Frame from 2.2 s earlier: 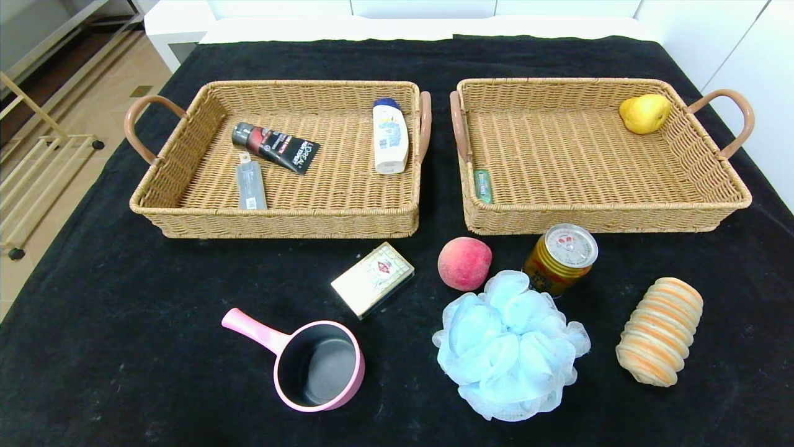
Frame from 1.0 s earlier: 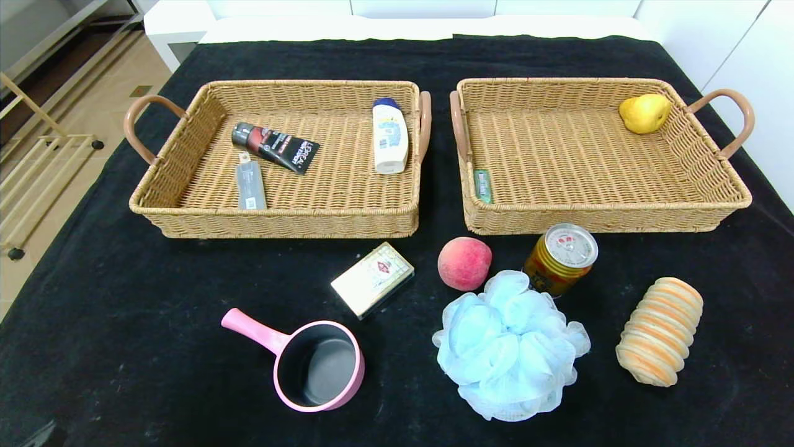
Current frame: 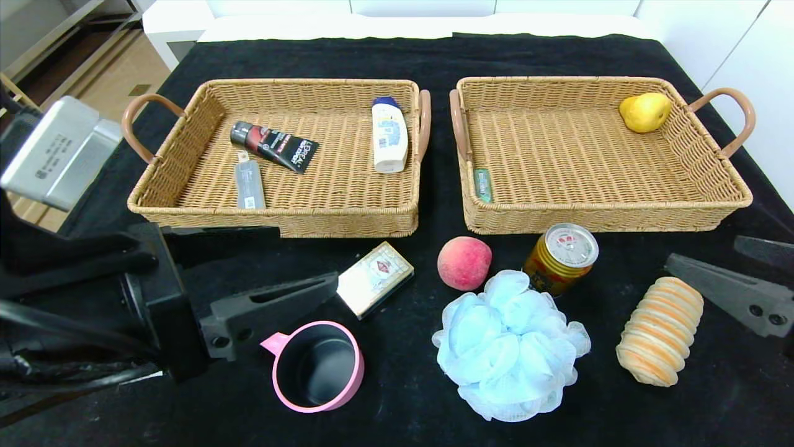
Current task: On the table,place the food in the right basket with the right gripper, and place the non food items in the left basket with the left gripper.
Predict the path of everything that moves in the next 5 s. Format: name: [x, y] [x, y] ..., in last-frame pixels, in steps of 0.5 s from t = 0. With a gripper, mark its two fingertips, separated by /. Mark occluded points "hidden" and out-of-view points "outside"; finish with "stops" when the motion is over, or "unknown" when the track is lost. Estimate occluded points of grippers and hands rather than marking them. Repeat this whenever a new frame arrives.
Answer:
striped bread roll: [660, 332] [660, 332] [660, 332] [660, 332] [660, 332] [660, 332] [659, 332] [656, 332] [655, 333] [659, 330] [673, 299]
robot's left gripper: [276, 234]/[329, 283] [285, 257]/[336, 307] [274, 255]/[326, 307] [268, 252]/[321, 303] [268, 253]/[320, 303] [266, 253]/[318, 306] [266, 255]/[318, 310] [266, 259]/[318, 315] [268, 265]/[320, 326] [269, 263]/[321, 323] [267, 255]/[320, 312]
robot's right gripper: [673, 263]/[737, 245] [660, 266]/[727, 249] [688, 262]/[767, 276] [668, 264]/[749, 302] [643, 285]/[718, 323] [630, 300]/[704, 338] [628, 305]/[695, 340] [644, 321]/[668, 334] [646, 327]/[665, 337] [645, 324]/[663, 333] [664, 300]/[679, 307]

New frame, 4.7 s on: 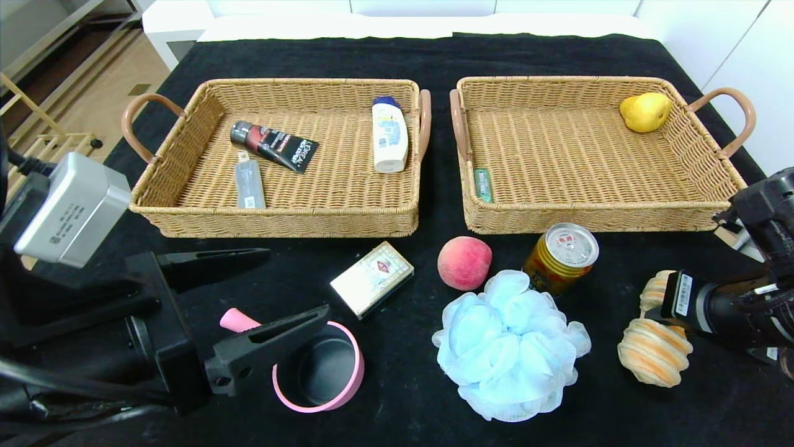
striped bread roll: [661, 328] [684, 275] [675, 201] [652, 154] [631, 131] [620, 139] [618, 149] stops
robot's left gripper: [267, 256]/[320, 314] [267, 255]/[320, 313] [266, 252]/[319, 307] [264, 251]/[317, 307] [264, 251]/[318, 308] [264, 251]/[318, 308] [264, 251]/[317, 308] [265, 254]/[318, 312] [265, 255]/[319, 313] [262, 253]/[315, 311] [254, 248]/[308, 303]
robot's right gripper: [653, 318]/[668, 325] [675, 275]/[690, 282] [668, 187]/[682, 193] [640, 128]/[652, 135] [626, 117]/[637, 123] [612, 116]/[644, 134] [600, 116]/[647, 141] [591, 138]/[660, 159] [569, 177]/[650, 195] [541, 225]/[622, 240] [532, 234]/[610, 248]

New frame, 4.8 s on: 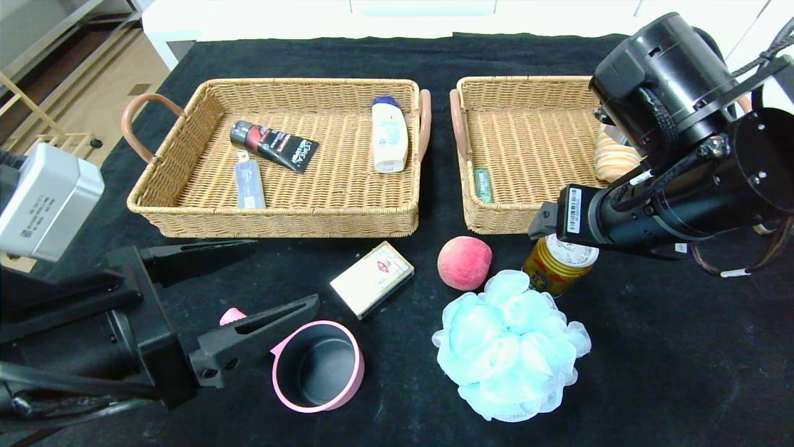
gold drink can: [560, 261] [560, 261] [560, 261] [560, 261] [560, 262] [561, 263] [587, 241] [609, 210] [608, 155] [585, 142] [561, 129]
robot's right gripper: [536, 231]/[615, 246] [528, 240]/[605, 253] [530, 244]/[605, 257] [538, 249]/[589, 257] [536, 253]/[586, 261] [535, 252]/[585, 261] [547, 233]/[600, 243] [591, 184]/[649, 192] [582, 132]/[637, 143] [553, 109]/[602, 119] [537, 99]/[581, 108]

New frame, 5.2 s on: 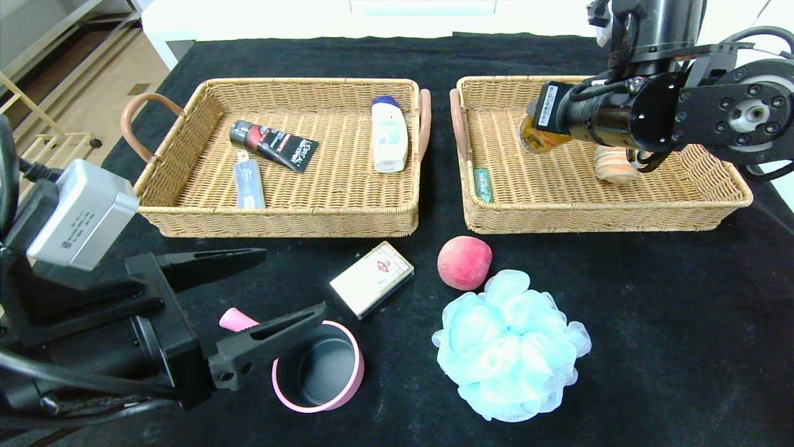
gold drink can: [552, 124] [546, 129] [529, 132] [522, 133] stops
robot's right gripper: [535, 107]/[578, 116] [530, 116]/[571, 124] [520, 115]/[574, 126] [515, 130]/[578, 139] [492, 177]/[567, 182] [456, 225]/[534, 222] [441, 251]/[515, 245] [436, 252]/[507, 246] [432, 257]/[501, 251] [445, 255]/[495, 252] [446, 257]/[491, 254]

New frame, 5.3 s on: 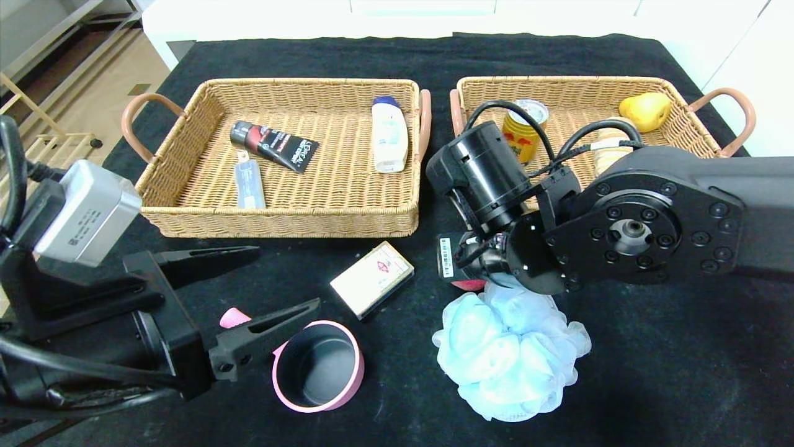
pink peach: [468, 264] [471, 262] [489, 241] [526, 206] [555, 173] [568, 159] [576, 172] [587, 182] stops
robot's right gripper: [446, 258]/[492, 254] [447, 257]/[492, 253] [461, 229]/[510, 228] [501, 192]/[551, 194] [541, 149]/[588, 157] [553, 144]/[597, 153] [547, 147]/[602, 158] [539, 154]/[602, 166] [508, 181]/[580, 188] [496, 250]/[560, 221] [562, 368]/[594, 277]

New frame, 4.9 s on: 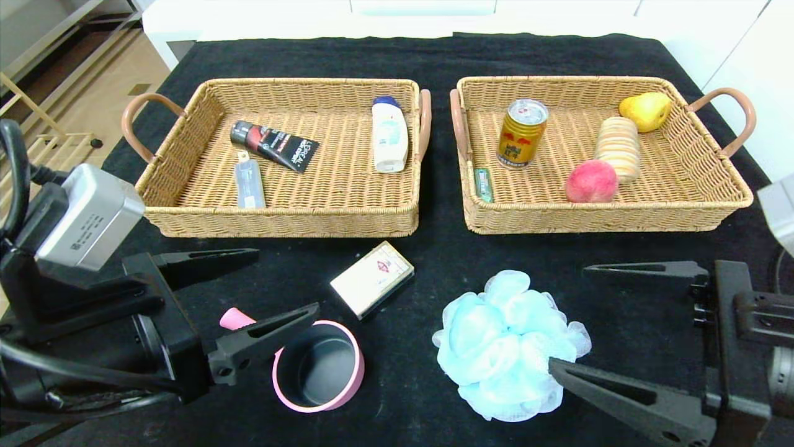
robot's left gripper: [257, 256]/[310, 311] [248, 256]/[305, 309] [219, 237]/[288, 280] [206, 286]/[277, 322] [200, 332]/[275, 361] [215, 368]/[292, 392] [229, 370]/[309, 384] [246, 362]/[324, 371] [248, 370]/[325, 381] [250, 372]/[323, 383] [279, 379]/[295, 381]
robot's right gripper: [555, 363]/[589, 274] [586, 352]/[618, 269] [606, 360]/[633, 283] [622, 365]/[648, 283] [628, 363]/[654, 280] [627, 364]/[653, 281] [625, 365]/[651, 282] [623, 367]/[649, 285] stops

